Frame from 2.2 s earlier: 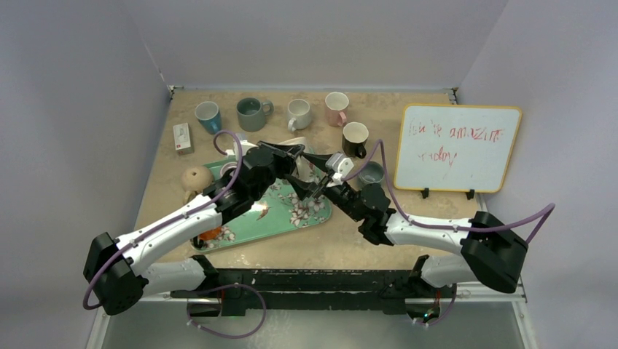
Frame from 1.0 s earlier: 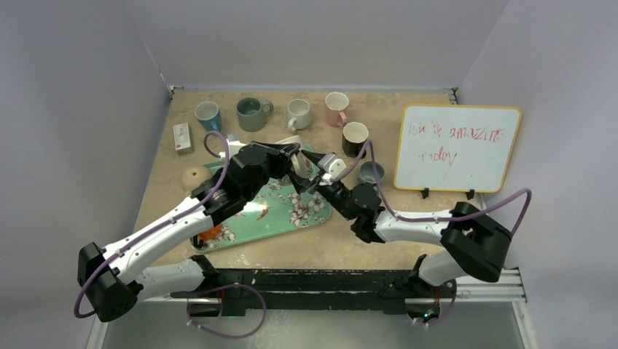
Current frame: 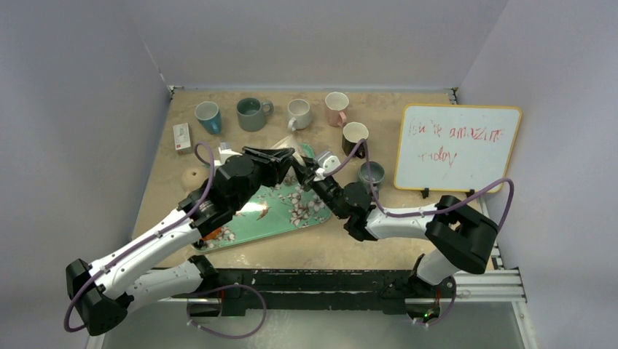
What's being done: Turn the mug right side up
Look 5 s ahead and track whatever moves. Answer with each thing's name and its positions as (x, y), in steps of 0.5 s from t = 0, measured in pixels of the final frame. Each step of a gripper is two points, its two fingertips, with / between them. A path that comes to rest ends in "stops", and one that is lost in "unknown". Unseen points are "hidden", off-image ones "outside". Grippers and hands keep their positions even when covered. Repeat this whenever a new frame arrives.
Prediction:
cream mug with green interior: (287, 157) (300, 170) (323, 182) (349, 207) (382, 225) (410, 234) (419, 234) stops
robot's left gripper: (292, 157)/(292, 149) (282, 170)/(284, 156) (248, 160)/(274, 152) (200, 163)/(237, 162) (186, 167)/(222, 168) (182, 169)/(217, 170) (184, 171)/(217, 175) (190, 172)/(223, 176) (209, 173)/(244, 177) (225, 172)/(259, 179) (219, 168)/(250, 167)
robot's right gripper: (289, 156)/(293, 153) (302, 165)/(305, 163) (321, 174)/(324, 171) (335, 192)/(337, 188) (363, 211)/(364, 207) (387, 227)/(387, 223) (401, 232)/(403, 224) (394, 224)/(399, 209) (363, 205)/(370, 191) (332, 181)/(349, 160) (339, 188)/(356, 160)

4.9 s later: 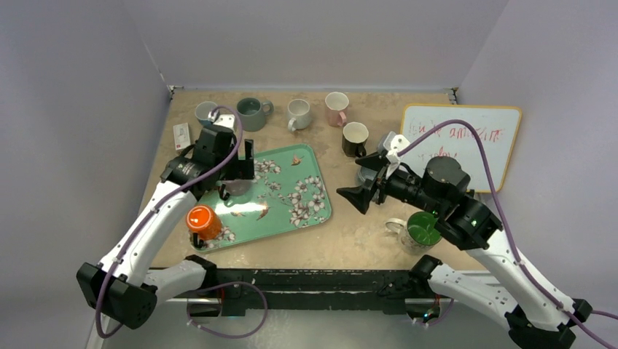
robot's left gripper: (219, 168)/(251, 168) (216, 175)/(245, 171) (222, 182)/(249, 178) (232, 186)/(256, 180) (226, 186)/(250, 183) (222, 186)/(246, 186) (235, 187)/(249, 186) (239, 187)/(253, 186) (231, 185)/(246, 184) (234, 188)/(243, 186) (238, 187)/(240, 187)
robot's right gripper: (338, 187)/(355, 160) (339, 194)/(355, 165) (341, 199)/(357, 169) (341, 197)/(358, 167) (338, 197)/(355, 167) (334, 203)/(347, 170) (328, 194)/(346, 171) (333, 190)/(354, 170) (330, 186)/(353, 169) stops

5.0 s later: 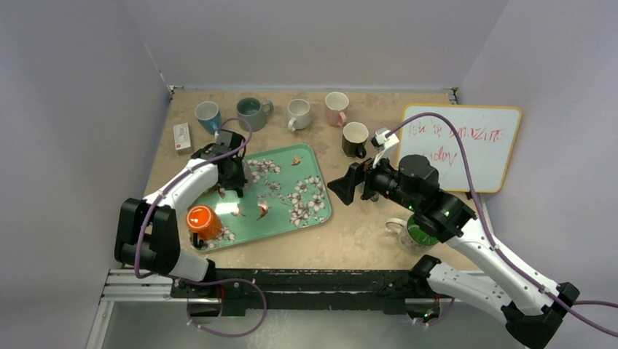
purple mug: (240, 175) (254, 179) (267, 183) (272, 185) (277, 186) stops
robot's left gripper: (238, 187)/(240, 187) (243, 190)/(246, 189) (260, 194)/(262, 193) (271, 192)/(272, 191) (271, 191)/(272, 190) (268, 198)/(270, 196) (267, 208)/(269, 206) stops
robot's right gripper: (329, 182)/(351, 169) (316, 187)/(338, 177) (305, 190)/(322, 184) (295, 199)/(309, 199) (292, 196)/(306, 198) (290, 202)/(304, 205) (289, 202)/(302, 206) (284, 208)/(297, 210) (279, 209)/(288, 213) (277, 208)/(285, 213) (279, 207)/(281, 208)

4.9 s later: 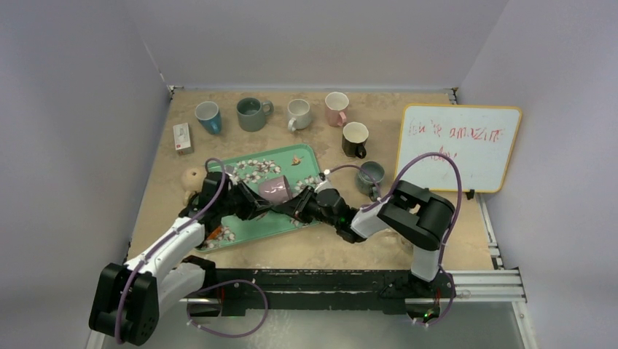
purple mug: (274, 190) (282, 187) (293, 179) (329, 157) (331, 156) (331, 159) stops
robot's left gripper: (269, 206)/(272, 204) (257, 195)/(269, 187) (225, 176)/(251, 177) (219, 184)/(247, 186) (216, 183)/(245, 186) (214, 185)/(243, 187) (213, 185)/(242, 187) (203, 189)/(234, 186) (186, 217)/(213, 197) (180, 235)/(199, 208) (187, 232)/(204, 205)
robot's right gripper: (278, 207)/(280, 209) (286, 202)/(288, 203) (303, 191)/(305, 192) (335, 171)/(338, 171) (335, 173)/(339, 172) (335, 176)/(339, 175) (334, 175)/(342, 173) (323, 162)/(351, 158) (323, 160)/(351, 155) (322, 162)/(349, 157) (319, 164)/(346, 159)

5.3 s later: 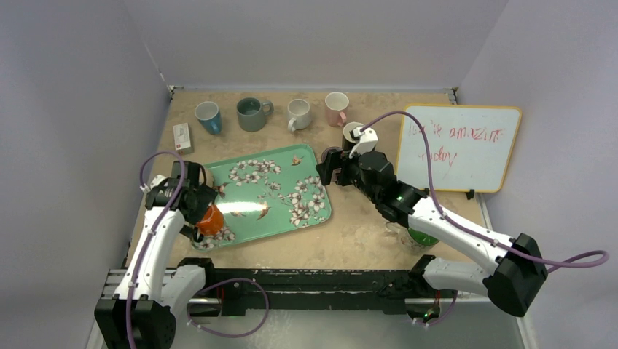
orange mug: (208, 221) (208, 221) (208, 220) (210, 218) (212, 216) (221, 214) (232, 211) (235, 211) (238, 210) stops
robot's left gripper: (194, 229)/(211, 202) (206, 227)/(223, 204) (189, 225)/(207, 198) (189, 219)/(208, 195) (196, 218)/(214, 196) (208, 218)/(225, 197) (221, 217)/(240, 194) (229, 217)/(251, 197) (233, 221)/(253, 207) (238, 221)/(251, 215) (240, 219)/(247, 216)

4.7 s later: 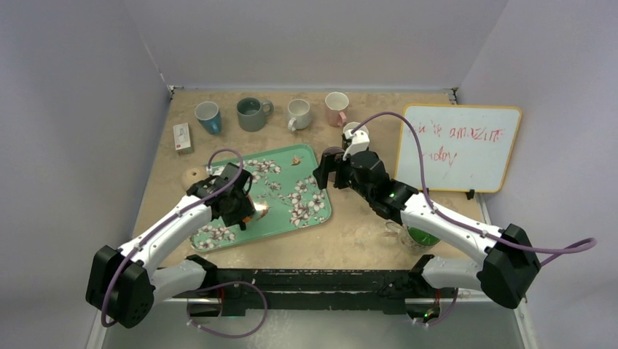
orange mug: (238, 207) (236, 205) (233, 203) (236, 202) (239, 202) (245, 202) (251, 201) (254, 194) (251, 198) (268, 215) (275, 216)
robot's left gripper: (239, 220)/(250, 215) (238, 218)/(245, 214) (233, 215)/(240, 212) (235, 215)/(238, 213) (239, 211)/(243, 209) (246, 209)/(249, 207) (253, 207)/(255, 205) (255, 199)/(258, 197) (256, 190)/(258, 187) (257, 184)/(258, 183) (246, 187)/(249, 185)
robot's right gripper: (315, 171)/(341, 165) (314, 172)/(340, 166) (314, 172)/(340, 166) (313, 172)/(339, 166) (310, 174)/(335, 167) (291, 182)/(309, 179) (275, 199)/(290, 190) (272, 203)/(282, 181) (264, 213)/(270, 193) (258, 209)/(266, 188) (275, 204)/(286, 187)

